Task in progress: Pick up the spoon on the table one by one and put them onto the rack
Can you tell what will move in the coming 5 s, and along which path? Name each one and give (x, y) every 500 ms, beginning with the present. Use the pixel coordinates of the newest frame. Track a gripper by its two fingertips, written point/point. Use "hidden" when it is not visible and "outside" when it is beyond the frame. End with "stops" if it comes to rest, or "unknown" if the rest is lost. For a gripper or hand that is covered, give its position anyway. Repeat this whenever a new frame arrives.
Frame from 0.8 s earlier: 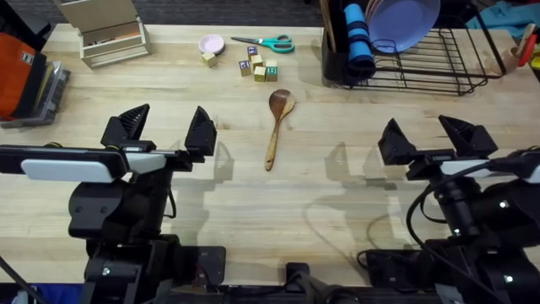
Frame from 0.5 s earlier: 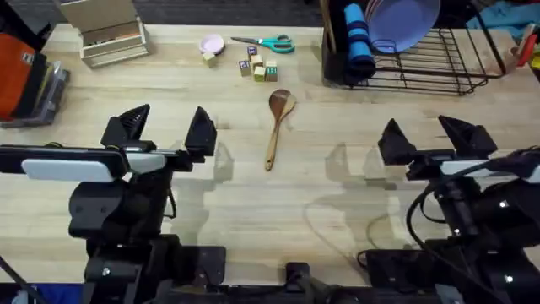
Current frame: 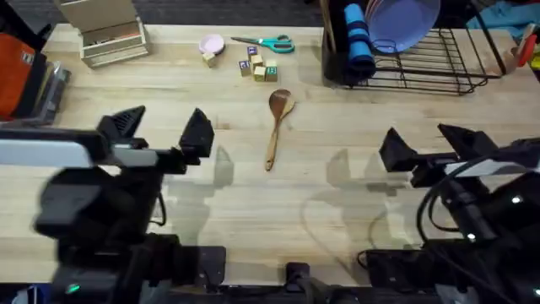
wooden spoon: (278, 125) (278, 125) (278, 125) (278, 125) (278, 125) (278, 125) (275, 125) (271, 125) (267, 124) (265, 124) (273, 106)
robot's left gripper: (144, 107)/(193, 109) (130, 59)/(187, 61) (143, 43)/(195, 44) (146, 44)/(198, 45) (201, 56)/(249, 58) (238, 87)/(280, 90) (252, 116)/(288, 121) (262, 118)/(295, 124) (266, 119)/(276, 120) (271, 118)/(271, 119) (278, 113)/(278, 113)
robot's right gripper: (396, 125)/(442, 124) (430, 85)/(489, 82) (430, 48)/(488, 46) stops

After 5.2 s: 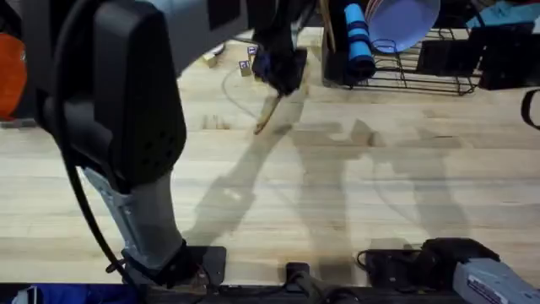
wooden spoon: (278, 95) (285, 30) (332, 3) hidden (355, 2) (352, 15) (347, 28) (341, 34) (336, 30) (331, 26) (328, 24)
robot's left gripper: (285, 88)/(285, 89) (297, 6)/(297, 6) outside outside outside outside (352, 23)/(352, 23) (339, 37)/(349, 39) (326, 41)/(360, 52) (320, 16)/(360, 32) outside/(341, 2)

